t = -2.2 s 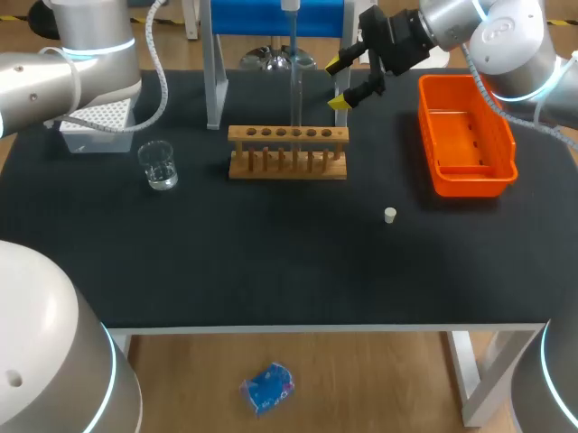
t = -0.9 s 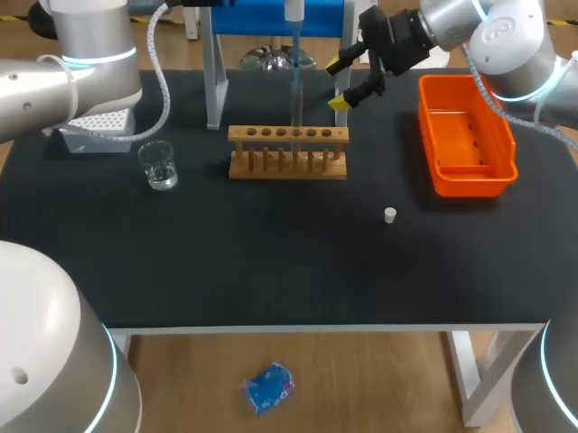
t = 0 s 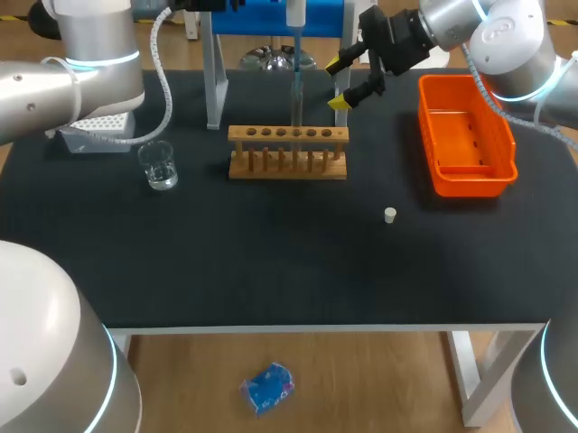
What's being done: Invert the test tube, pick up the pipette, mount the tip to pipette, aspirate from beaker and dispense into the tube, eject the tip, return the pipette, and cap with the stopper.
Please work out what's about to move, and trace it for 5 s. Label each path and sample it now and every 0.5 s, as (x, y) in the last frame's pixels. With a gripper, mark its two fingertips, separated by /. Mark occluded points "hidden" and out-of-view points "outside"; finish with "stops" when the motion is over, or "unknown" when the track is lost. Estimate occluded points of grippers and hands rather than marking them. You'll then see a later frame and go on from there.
robot's left gripper: outside outside outside outside outside outside/(302, 2) stops
robot's right gripper: (328, 106)/(324, 75) (328, 106)/(324, 75) (328, 106)/(324, 75) (328, 106)/(324, 75) (328, 106)/(324, 75) (328, 106)/(324, 75) (328, 106)/(324, 75) (328, 106)/(324, 75) (328, 106)/(324, 75) (333, 95)/(329, 64) (354, 48)/(350, 16)

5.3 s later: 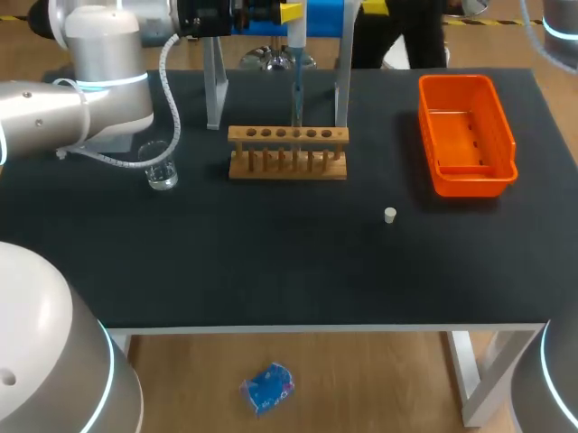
robot's right gripper: (359, 8)/outside outside outside outside outside outside outside outside outside outside outside

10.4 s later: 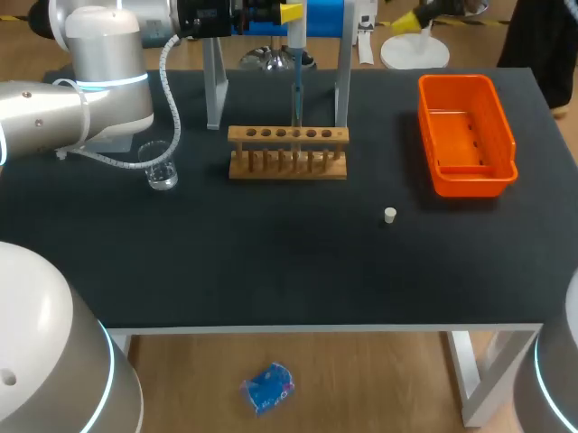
white pipette with blue tip: (298, 41) (298, 41) (298, 41) (298, 41) (297, 41) (295, 40) (295, 40) (295, 38) (295, 33) (295, 29) (297, 25)
robot's left gripper: (301, 0)/(302, 6) (301, 0)/(302, 6) (301, 0)/(302, 6) (301, 0)/(302, 6) (301, 0)/(302, 6) outside/(299, 4) outside/(301, 3) outside/(301, 0) outside outside outside
robot's right gripper: (389, 31)/(378, 3) (367, 79)/(356, 50) (354, 102)/(342, 73) (351, 108)/(340, 78) stops

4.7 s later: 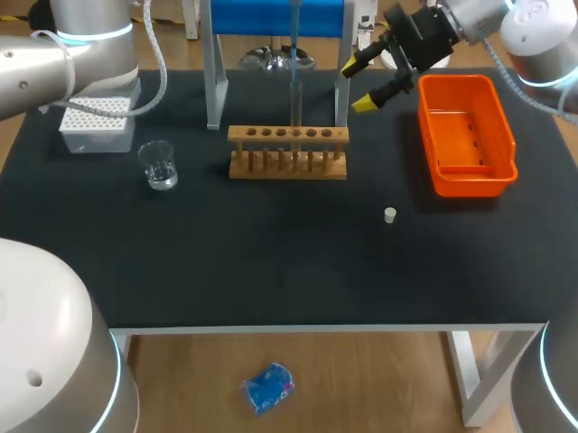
white pipette with blue tip: (294, 27) (299, 23) (306, 22) (320, 29) (327, 39) (327, 56) (324, 68) (323, 82) (324, 96) (324, 110) (322, 113)
robot's left gripper: outside outside outside outside outside (334, 34)/(335, 43) (332, 37)/(333, 47) (331, 64)/(331, 73) (332, 84)/(332, 93) (332, 90)/(332, 100) (330, 92)/(331, 102)
robot's right gripper: (351, 108)/(341, 78) (351, 108)/(341, 79) (351, 108)/(341, 79) (351, 105)/(340, 75) (368, 112)/(354, 76) (384, 153)/(369, 113) (385, 159)/(373, 118) (387, 163)/(374, 125) (375, 150)/(365, 112) (352, 134)/(342, 99) (332, 138)/(322, 103)

